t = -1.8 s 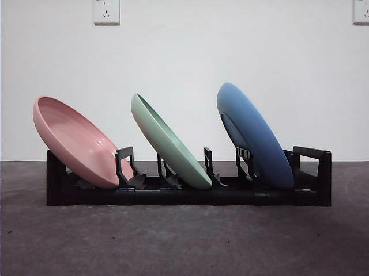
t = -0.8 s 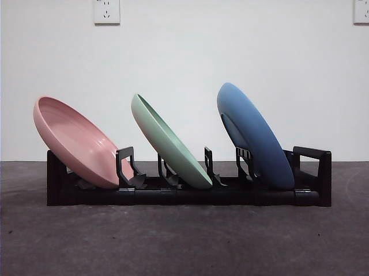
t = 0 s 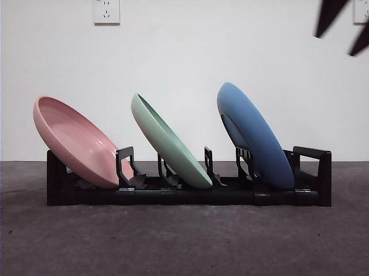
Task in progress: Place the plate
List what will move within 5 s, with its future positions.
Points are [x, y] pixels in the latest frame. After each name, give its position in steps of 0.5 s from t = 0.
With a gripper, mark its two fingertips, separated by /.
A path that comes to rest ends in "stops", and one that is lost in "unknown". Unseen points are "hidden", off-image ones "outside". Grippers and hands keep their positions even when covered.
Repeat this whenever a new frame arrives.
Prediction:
blue plate: [255, 136] [255, 136] [255, 135] [245, 108] [233, 57] [258, 55] [267, 75] [222, 175] [195, 229] [186, 239] [186, 239]
right gripper: [318, 37]/[352, 56] [253, 70]/[285, 80] [215, 94]/[237, 96] [214, 71]/[221, 68] [206, 14]/[213, 10] [233, 12]/[241, 6] [246, 45]/[255, 37] [198, 184]/[207, 175] [159, 258]/[168, 248] [14, 52]/[72, 75] outside

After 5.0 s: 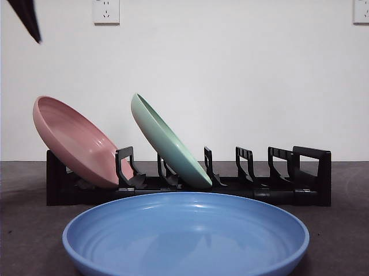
pink plate: [83, 143] [83, 143] [82, 143] [66, 113] [45, 68] [29, 61] [32, 107] [63, 150] [132, 194] [175, 225] [183, 231]
left gripper: [0, 53]/[40, 43] [25, 93]/[48, 88] [38, 107]/[48, 106] [21, 83]/[27, 83] outside outside outside outside [61, 177]/[70, 174] [73, 196]/[83, 191] [27, 168]/[69, 154]

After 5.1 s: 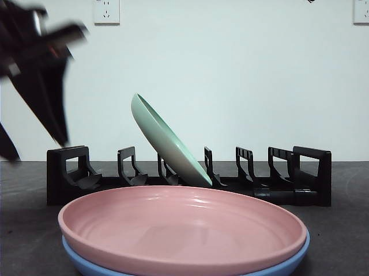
green plate: [171, 141] [171, 141] [171, 141] [171, 141] [170, 142] [170, 86] [186, 39] [188, 41] [214, 110] [198, 185] [186, 218]
right gripper: outside [164, 0]/[196, 17] [128, 45]/[160, 59] [114, 94]/[145, 101] [126, 108]/[142, 106] [133, 46]/[141, 42] outside outside [157, 103]/[176, 92] [122, 175]/[140, 162] [16, 58]/[69, 96]

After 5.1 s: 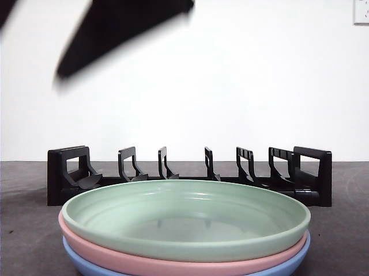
right gripper: [0, 32]/[59, 79] [250, 47]/[280, 58] [312, 45]/[321, 48] [314, 43]/[319, 47] [314, 43]/[319, 47] [311, 41]/[316, 44] [309, 34]/[314, 38] outside outside outside outside

